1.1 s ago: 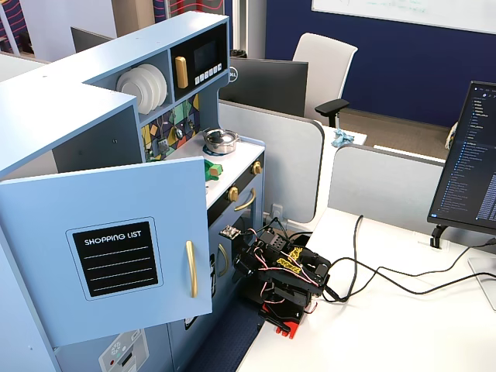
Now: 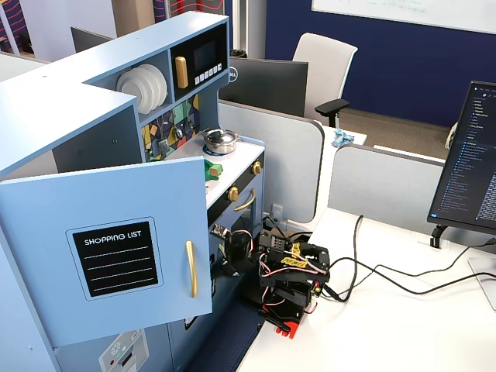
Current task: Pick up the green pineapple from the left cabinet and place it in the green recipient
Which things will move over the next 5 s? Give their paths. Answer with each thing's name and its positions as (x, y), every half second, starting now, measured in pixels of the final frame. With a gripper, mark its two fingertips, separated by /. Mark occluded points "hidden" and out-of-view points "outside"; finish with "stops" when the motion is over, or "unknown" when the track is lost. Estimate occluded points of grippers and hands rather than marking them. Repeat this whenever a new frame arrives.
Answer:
black robot gripper: (236, 275)/(217, 275) (195, 268)/(191, 259) (178, 256)/(178, 243) (160, 257)/(162, 241) (144, 257)/(147, 241) (135, 258)/(137, 243) (129, 259)/(131, 244) (124, 259)/(126, 248) (122, 259)/(124, 250) (156, 244)/(158, 235) (187, 193)/(192, 183)

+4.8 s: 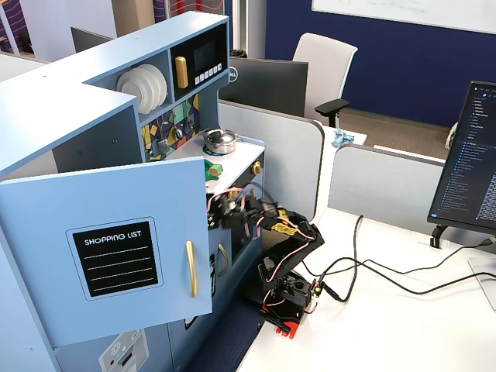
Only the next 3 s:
green toy pineapple: hidden (214, 150) (183, 145) (161, 143) hidden hidden hidden
black robot gripper: (175, 215)/(179, 205) (205, 160)/(212, 149) (172, 154)/(180, 145) (149, 152)/(160, 144) (163, 152)/(176, 144) (187, 183)/(196, 176) (204, 231)/(208, 226)

